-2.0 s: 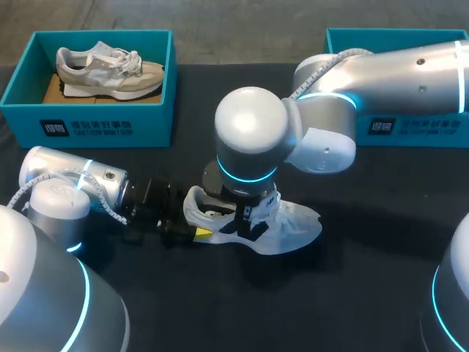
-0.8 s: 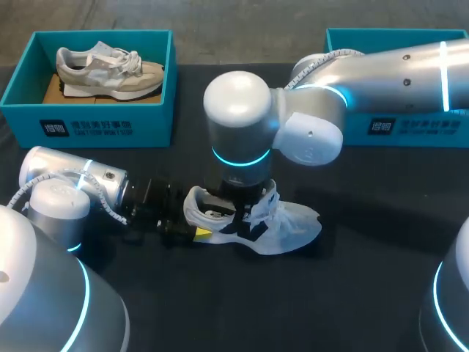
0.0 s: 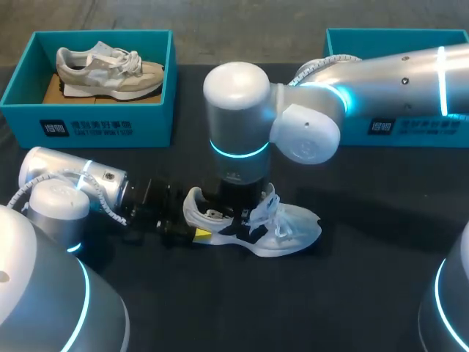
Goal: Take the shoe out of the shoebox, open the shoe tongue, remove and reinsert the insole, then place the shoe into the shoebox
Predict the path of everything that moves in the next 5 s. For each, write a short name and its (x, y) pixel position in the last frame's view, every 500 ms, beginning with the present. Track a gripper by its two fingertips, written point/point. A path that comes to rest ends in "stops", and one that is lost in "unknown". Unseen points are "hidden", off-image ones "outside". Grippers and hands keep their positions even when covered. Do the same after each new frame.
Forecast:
black insole: (252, 222) (252, 222) (252, 220) (252, 217) (256, 209) (251, 213) stops
robot's right gripper: (247, 230)/(248, 227) (246, 227)/(247, 226) (245, 212)/(245, 212) (254, 208)/(254, 207) (260, 203)/(260, 203) (248, 204)/(253, 190) (242, 196)/(243, 189) (232, 183)/(233, 180) (223, 182)/(225, 173) (221, 184)/(220, 170) (216, 185)/(213, 176)

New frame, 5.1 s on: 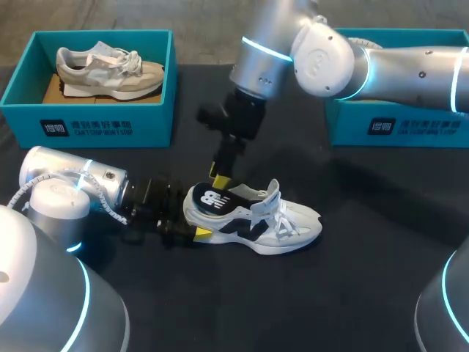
black insole: (249, 214) (249, 214) (249, 214) (249, 214) (249, 214) (249, 214) (244, 208) (238, 199) (229, 179) (226, 149) (231, 109)
robot's right gripper: (217, 187)/(215, 178) (217, 191)/(213, 184) (217, 195)/(214, 191) (220, 200)/(217, 196) (222, 202)/(220, 199) (220, 200)/(220, 200) (216, 192)/(216, 192) (214, 179)/(213, 178) (210, 151)/(209, 150) (206, 120)/(206, 119) (210, 81)/(210, 80)

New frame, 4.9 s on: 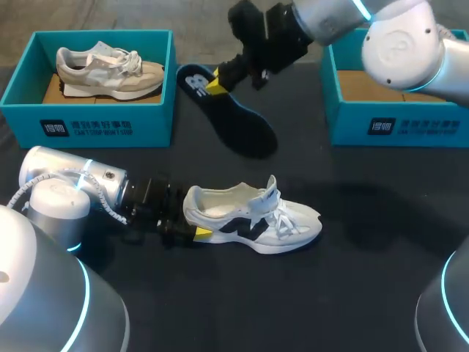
black insole: (229, 113) (241, 95) (240, 86) (256, 76) (277, 78) (297, 83) (307, 86) (310, 87) (324, 91) (316, 110) (315, 113)
robot's right gripper: (208, 88)/(208, 87) (221, 68)/(221, 68) (221, 62)/(221, 61) (242, 37)/(242, 36) (268, 35)/(268, 34) (294, 29)/(294, 29) (310, 20)/(310, 20) (313, 19)/(313, 19) (331, 9)/(331, 9) (324, 34)/(324, 34) (324, 37)/(324, 37)

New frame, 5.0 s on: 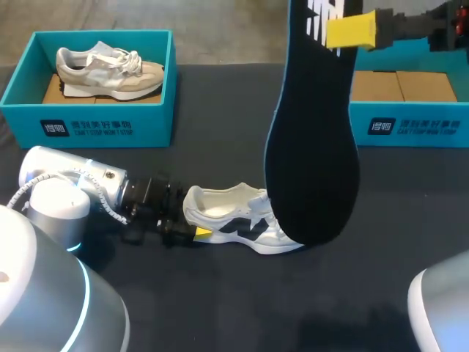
robot's left gripper: (216, 204)/(211, 231) (210, 202)/(206, 231) (189, 199)/(184, 229) (172, 184)/(167, 216) (167, 169)/(160, 201) (184, 158)/(173, 189) (195, 162)/(184, 191) (207, 159)/(195, 190) (231, 162)/(219, 192) (246, 175)/(238, 204) (250, 189)/(244, 209)

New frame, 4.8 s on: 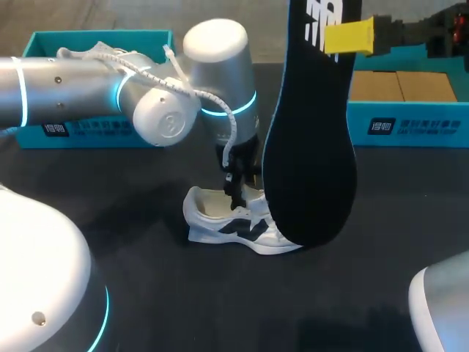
white sneaker with black logo: (252, 220) (252, 220) (247, 214) (236, 205) (220, 198) (213, 204) (225, 208) (234, 214) (237, 219) stops
robot's left gripper: (250, 183)/(243, 211) (249, 197)/(247, 204) (249, 200)/(248, 202) (241, 185)/(240, 186) (223, 179)/(222, 180) (219, 190)/(217, 190) (235, 196)/(233, 195) (243, 205)/(241, 205) (255, 207)/(243, 206) (276, 176)/(238, 184) (267, 148)/(230, 165)

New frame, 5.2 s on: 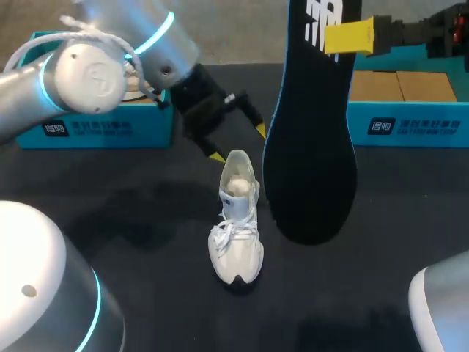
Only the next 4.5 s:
black insole: (313, 116) (313, 116) (313, 116) (313, 116) (313, 116) (308, 103) (296, 72) (287, 45) (284, 44) (273, 55)
robot's left gripper: (261, 135)/(227, 157) (239, 113)/(215, 141) (227, 92)/(221, 123) (226, 82)/(231, 114) (226, 80)/(226, 114) stops
robot's right gripper: (323, 42)/(323, 43) (323, 42)/(323, 43) (323, 42)/(323, 43) (323, 42)/(323, 43) (323, 42)/(323, 43) (319, 30)/(319, 31) outside outside outside (270, 20)/(270, 21)

